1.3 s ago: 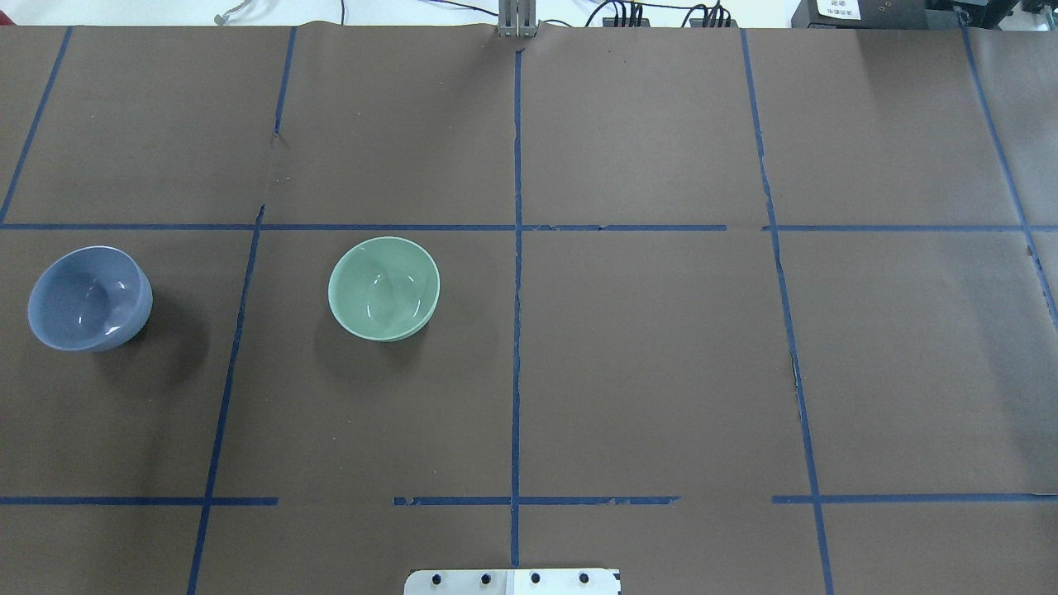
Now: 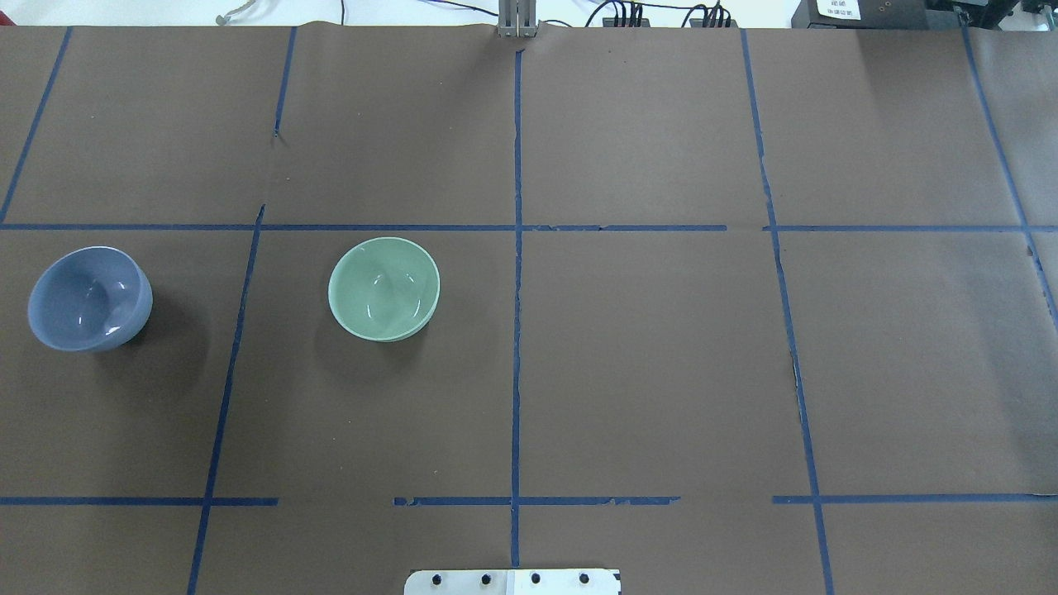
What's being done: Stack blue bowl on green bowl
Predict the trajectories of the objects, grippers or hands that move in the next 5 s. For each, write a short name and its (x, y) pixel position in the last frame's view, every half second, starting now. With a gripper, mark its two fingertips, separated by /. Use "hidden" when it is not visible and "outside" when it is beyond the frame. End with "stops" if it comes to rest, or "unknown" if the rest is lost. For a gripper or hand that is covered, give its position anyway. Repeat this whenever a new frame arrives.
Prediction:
blue bowl: (91, 299) (91, 299) (91, 299) (93, 299) (98, 298) (69, 243) (73, 163) (232, 183) (336, 226) (369, 253) (377, 271)
robot's left gripper: outside outside/(49, 262) (5, 290)/(69, 291) (23, 296)/(69, 297) (51, 298)/(54, 298) outside outside (182, 202)/(185, 201) (290, 249)/(293, 248) (315, 272)/(318, 271) (320, 281)/(323, 280)

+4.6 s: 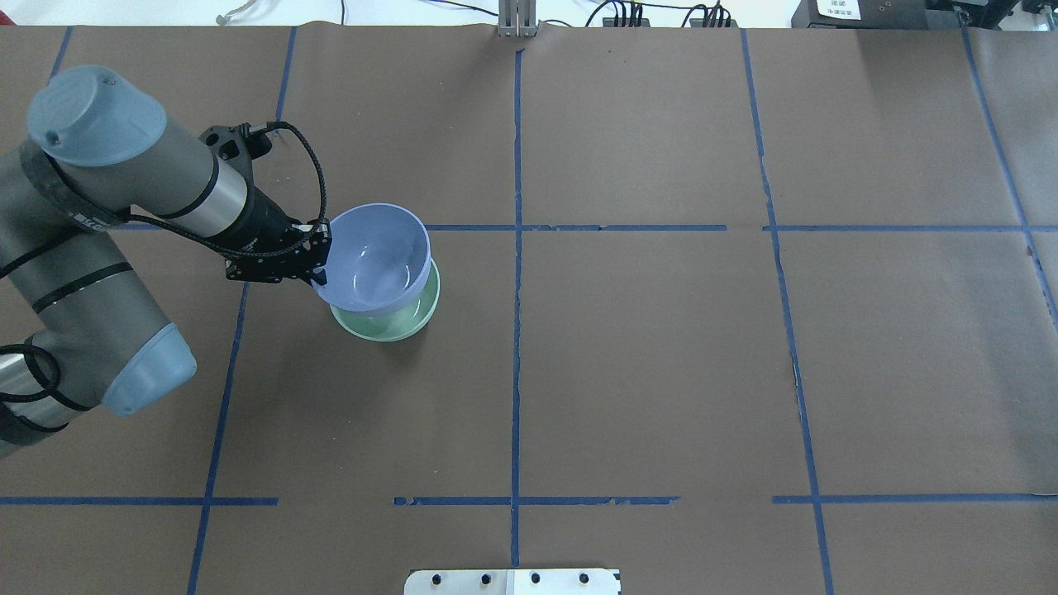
blue bowl: (372, 259) (379, 276) stops
robot's left gripper: (318, 277)/(321, 276) (319, 282)/(322, 281) (297, 285)/(341, 270) (253, 232)/(315, 212) (74, 129)/(147, 128) outside outside outside outside stops

